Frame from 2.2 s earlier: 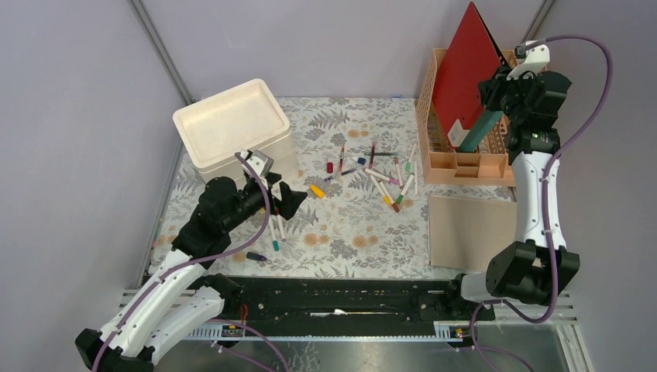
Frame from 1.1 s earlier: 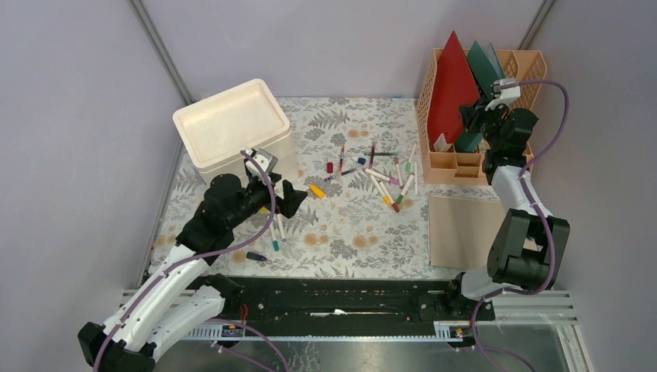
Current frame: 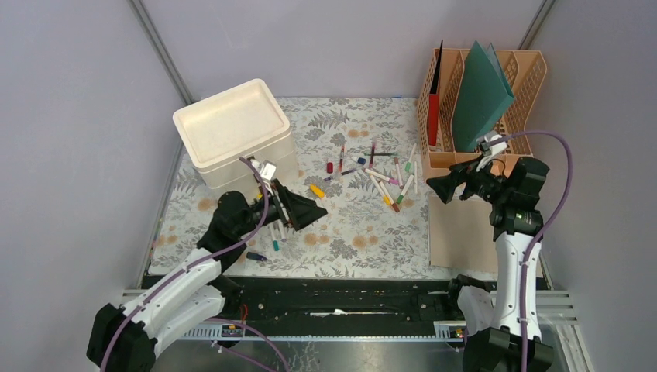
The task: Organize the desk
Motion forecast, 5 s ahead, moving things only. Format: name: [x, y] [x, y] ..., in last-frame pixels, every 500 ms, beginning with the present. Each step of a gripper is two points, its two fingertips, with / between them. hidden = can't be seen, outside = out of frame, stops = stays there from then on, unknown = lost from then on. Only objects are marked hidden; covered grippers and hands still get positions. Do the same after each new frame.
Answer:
robot's left gripper: [317, 202]/[327, 210] [358, 235]/[370, 239] [395, 238]/[410, 238] [419, 246]/[431, 243] [427, 246]/[436, 243] [433, 244]/[439, 242] [432, 243]/[437, 241] [432, 237]/[435, 236] [435, 239]/[438, 238] [434, 243]/[441, 241] [437, 238]/[440, 237]
robot's right gripper: [428, 179]/[450, 166] [436, 184]/[462, 172] [441, 183]/[470, 173] stops

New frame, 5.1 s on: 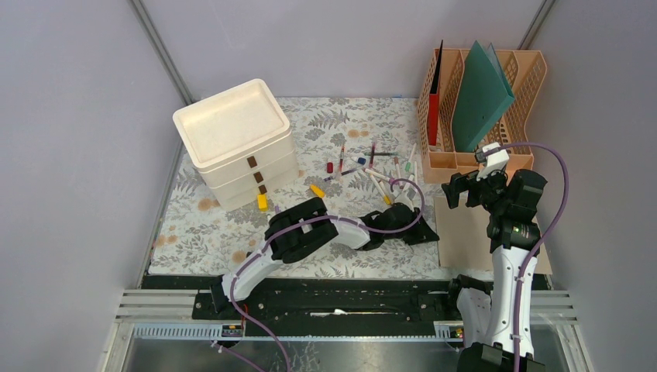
tan folder: [493, 232] [494, 233] [494, 233] [494, 233] [494, 233] [494, 233] [486, 232] [466, 228] stops
robot's left gripper: [437, 238]/[438, 238] [436, 236]/[436, 236] [403, 236]/[406, 237] [332, 209]/[357, 222] [328, 218]/[350, 234] [332, 222]/[353, 238] [338, 227]/[358, 242] [364, 237]/[382, 249] [382, 229]/[401, 240] [391, 232]/[410, 240] [403, 230]/[422, 237]
robot's right gripper: [443, 184]/[472, 173] [443, 184]/[472, 173] [448, 191]/[476, 179] [528, 226]/[535, 223] [556, 243]/[556, 243] [552, 251]/[552, 250] [541, 254]/[541, 254] [521, 251]/[521, 251] [511, 245]/[521, 242] [502, 255]/[519, 255] [498, 256]/[517, 256]

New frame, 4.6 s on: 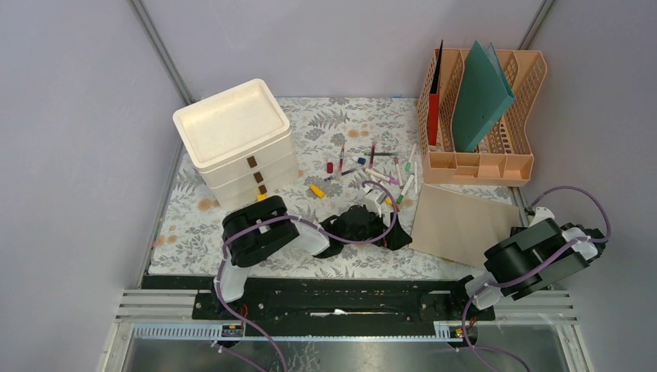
tan folder: [466, 228] [466, 228] [460, 226] [455, 222] [450, 216] [445, 212] [443, 212] [442, 213] [441, 215] [438, 217] [426, 207]
robot's left gripper: [393, 232]/[412, 239] [404, 230]/[423, 236] [409, 229]/[426, 234] [401, 230]/[415, 233] [395, 233]/[410, 237] [378, 236]/[391, 246] [382, 236]/[397, 266] [405, 240]/[414, 262] [409, 231]/[416, 246] [409, 239]/[409, 239] [402, 238]/[402, 238]
robot's right gripper: [502, 256]/[519, 256] [497, 256]/[519, 256] [497, 254]/[511, 253] [502, 238]/[508, 236] [502, 226]/[502, 226] [497, 221]/[497, 221] [495, 223]/[495, 223] [494, 223]/[494, 223] [493, 224]/[493, 224] [490, 226]/[490, 226] [479, 228]/[498, 226]

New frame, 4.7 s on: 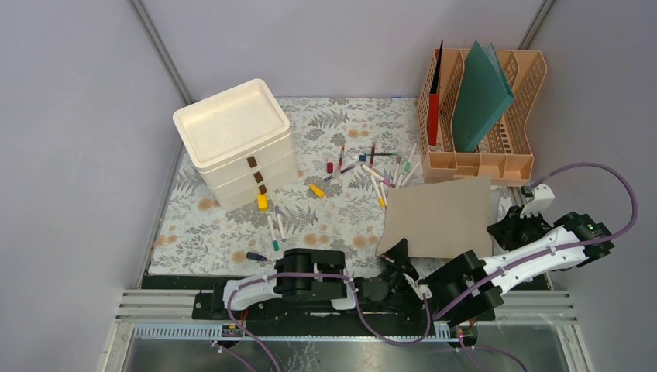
tan folder: [436, 219] [420, 201] [404, 183] [402, 171] [417, 160] [423, 154] [417, 157] [416, 149] [453, 103] [511, 65] [547, 67]
white marker with brown cap: [385, 199] [378, 201] [372, 202] stops
robot's left gripper: [407, 240]/[407, 240] [397, 237]/[397, 237] [372, 228]/[372, 228] [383, 214]/[383, 214] [401, 210]/[401, 210] [416, 209]/[416, 209] [412, 210]/[412, 210] [394, 218]/[419, 228] [361, 211]/[391, 231] [340, 228]/[363, 248] [339, 231]/[361, 250]
robot's right gripper: [488, 227]/[490, 227] [481, 220]/[507, 219] [466, 184]/[494, 176] [442, 190]/[462, 176] [429, 190]/[445, 172] [418, 173]/[440, 157] [417, 164]/[429, 159] [424, 160]/[429, 158] [461, 103]/[467, 100] [563, 32]/[572, 30] [561, 54]/[568, 53]

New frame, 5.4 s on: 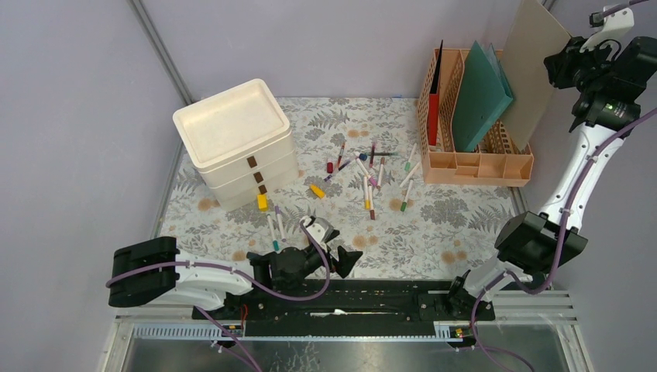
tan folder: [532, 70] [517, 86] [511, 91] [512, 89] [512, 88] [507, 94] [504, 98] stops
robot's left gripper: [341, 232]/[362, 251] [344, 233]/[365, 252] [348, 232]/[370, 250] [349, 231]/[370, 249] [351, 230]/[371, 248] [352, 227]/[373, 246] [352, 230]/[372, 249] [350, 215]/[371, 235] [325, 208]/[349, 224] [274, 166]/[304, 165] [247, 171]/[274, 163]
robot's right gripper: [547, 58]/[552, 57] [528, 75]/[532, 74] [521, 81]/[524, 81] [521, 80]/[524, 80] [525, 78]/[528, 78] [518, 96]/[521, 96] [495, 115]/[522, 113] [496, 150]/[529, 146] [453, 190]/[475, 179] [432, 201]/[449, 191] [437, 198]/[458, 190]

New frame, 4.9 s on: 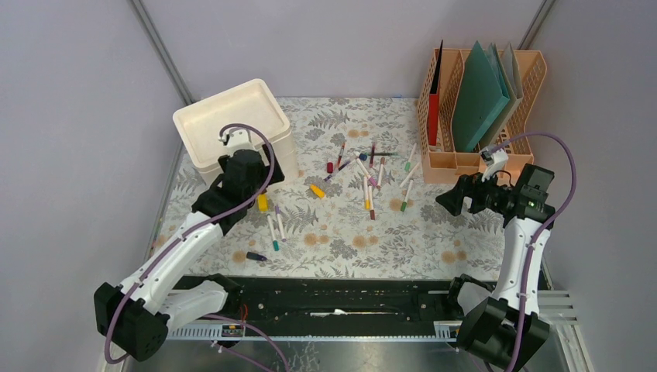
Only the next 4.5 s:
cream drawer with brown handle: [237, 138] [237, 137] [236, 135] [239, 138] [249, 148] [257, 157] [264, 164] stops
robot's left gripper: [250, 171]/[277, 164] [244, 164]/[261, 157] [247, 161]/[252, 159] [251, 158]/[252, 158] [280, 178]/[280, 178] [287, 192]/[303, 188] [303, 212]/[328, 219] [320, 235]/[344, 247] [306, 242]/[333, 253] [281, 240]/[304, 241]

